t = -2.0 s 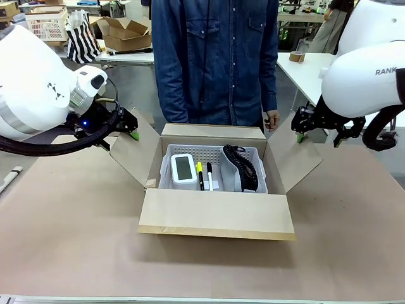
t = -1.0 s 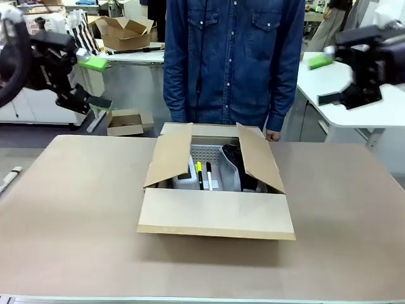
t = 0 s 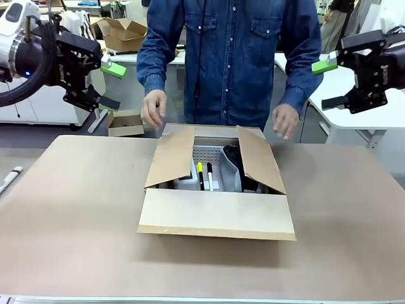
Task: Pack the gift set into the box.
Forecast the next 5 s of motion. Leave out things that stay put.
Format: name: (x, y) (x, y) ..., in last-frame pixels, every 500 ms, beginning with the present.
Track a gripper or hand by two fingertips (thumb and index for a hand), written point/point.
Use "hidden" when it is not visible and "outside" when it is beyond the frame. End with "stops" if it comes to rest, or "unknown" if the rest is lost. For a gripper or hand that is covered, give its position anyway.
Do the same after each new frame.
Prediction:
hand on the left: (163, 115)/(160, 125) (172, 133)/(172, 153) (158, 133)/(170, 152) (148, 162)/(144, 183) (162, 164)/(158, 179) (183, 172)/(176, 198) (179, 160)/(158, 184) (187, 142)/(163, 155) (187, 140)/(164, 153) (192, 141)/(171, 154) (191, 141)/(171, 154)
hand on the right: (275, 130)/(280, 135) (251, 143)/(255, 148) (265, 125)/(260, 150) (231, 134)/(243, 149) (225, 137)/(239, 149) (227, 139)/(239, 150) (239, 135)/(244, 159) (246, 166)/(271, 181) (231, 135)/(246, 145) (240, 141)/(255, 152) (240, 142)/(255, 152)

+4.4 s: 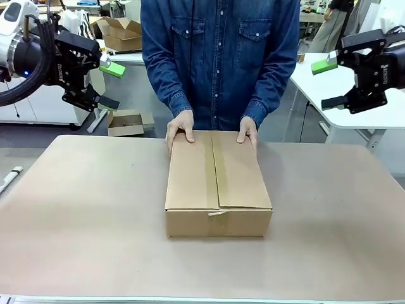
robot's left gripper: (123, 74)/(119, 105) (123, 74)/(119, 105) (123, 74)/(119, 105) (123, 74)/(119, 105) (152, 78)/(148, 104) (138, 127)/(152, 128) (134, 130)/(146, 125) (174, 145)/(183, 120) (180, 153)/(189, 127) (189, 161)/(186, 134) (194, 181)/(193, 155)
robot's right gripper: (321, 105)/(312, 70) (321, 105)/(312, 70) (321, 105)/(312, 70) (321, 105)/(312, 70) (296, 118)/(289, 86) (288, 136)/(296, 133) (285, 103)/(291, 111) (237, 100)/(246, 126) (238, 115)/(251, 144) (234, 152)/(244, 177) (236, 161)/(245, 183)

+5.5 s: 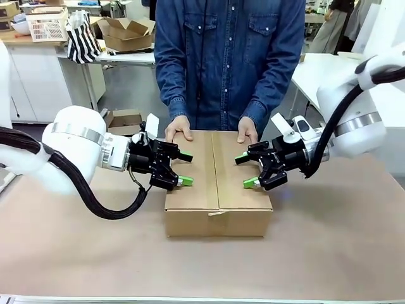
roll of brown packing tape: (297, 57) (297, 57) (297, 57) (297, 57) (297, 57) (297, 57) (302, 57) (294, 59) (262, 61) (247, 73) (233, 77)
hand on the left: (191, 140)/(170, 154) (191, 140)/(170, 154) (191, 140)/(170, 154) (208, 132)/(198, 139) outside (239, 131)/(247, 139) (274, 95)/(276, 102) (288, 61)/(286, 73) (255, 47)/(256, 68) (244, 63)/(242, 68) (239, 62)/(235, 66)
hand on the right: (240, 142)/(256, 153) (240, 142)/(256, 152) (240, 142)/(256, 151) (253, 133)/(252, 139) (273, 103)/(276, 106) (293, 65)/(298, 68) (303, 53)/(308, 54) (293, 49)/(299, 51) (257, 51)/(266, 55) (248, 61)/(251, 68) (241, 62)/(240, 75)

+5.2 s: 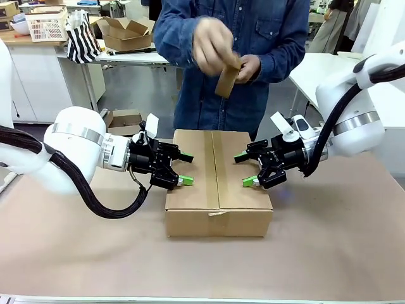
roll of brown packing tape: (228, 79) (224, 107) (221, 117) (221, 118) (219, 116) (218, 112) (218, 115) (215, 125) (224, 126) (249, 121) hidden
hand on the left: (237, 61)/(232, 66) (230, 184)/(223, 190) (228, 223)/(220, 230) (229, 225)/(218, 235) (244, 211)/(225, 230) (246, 198)/(226, 232) (231, 129)/(224, 160) (223, 113)/(220, 137) (222, 115)/(218, 131) (228, 128)/(220, 135) outside
hand on the right: (238, 62)/(236, 78) (226, 96)/(229, 110) (222, 113)/(227, 124) (220, 115)/(226, 126) (218, 112)/(225, 124) (217, 110)/(224, 118) (221, 109)/(223, 120) (218, 117)/(221, 126) (223, 117)/(231, 127) (248, 117)/(257, 124) (251, 136)/(256, 141)

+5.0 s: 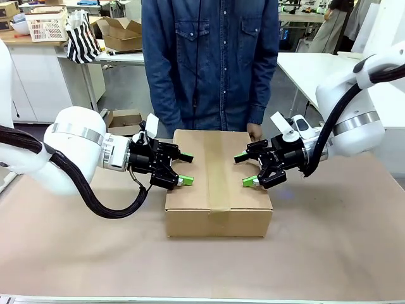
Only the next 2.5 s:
hand on the right: (251, 136)/(256, 141) (249, 134)/(254, 140) (257, 134)/(261, 139) (262, 134)/(266, 138) outside (259, 139)/(263, 143)
robot's left gripper: (193, 182)/(193, 159) (193, 182)/(193, 159) (193, 182)/(193, 159) (195, 151)/(196, 136) (169, 141)/(177, 151) (140, 134)/(152, 155)
robot's right gripper: (235, 162)/(243, 183) (235, 162)/(243, 183) (235, 162)/(243, 183) (230, 139)/(236, 146) (255, 150)/(261, 133) (306, 136)/(316, 113)

